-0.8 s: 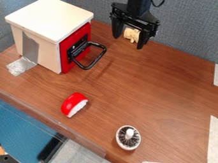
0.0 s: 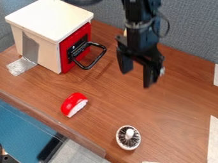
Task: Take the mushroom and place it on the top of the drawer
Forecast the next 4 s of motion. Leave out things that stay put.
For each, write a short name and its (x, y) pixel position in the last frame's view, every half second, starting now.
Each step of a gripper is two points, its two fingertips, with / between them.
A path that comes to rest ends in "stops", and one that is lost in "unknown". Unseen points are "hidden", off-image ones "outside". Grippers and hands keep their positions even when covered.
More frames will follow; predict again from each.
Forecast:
toy mushroom: (128, 137) (128, 137) (128, 137) (128, 137) (128, 135) (126, 87) (119, 33) (83, 15) (54, 20)
black robot gripper: (127, 71)/(148, 86) (127, 103)/(142, 128) (126, 117)/(137, 145) (124, 125)/(131, 146) (125, 131)/(129, 142) (122, 85)/(129, 91) (112, 32)/(122, 33) (77, 14)/(86, 15) (48, 19)/(58, 19)

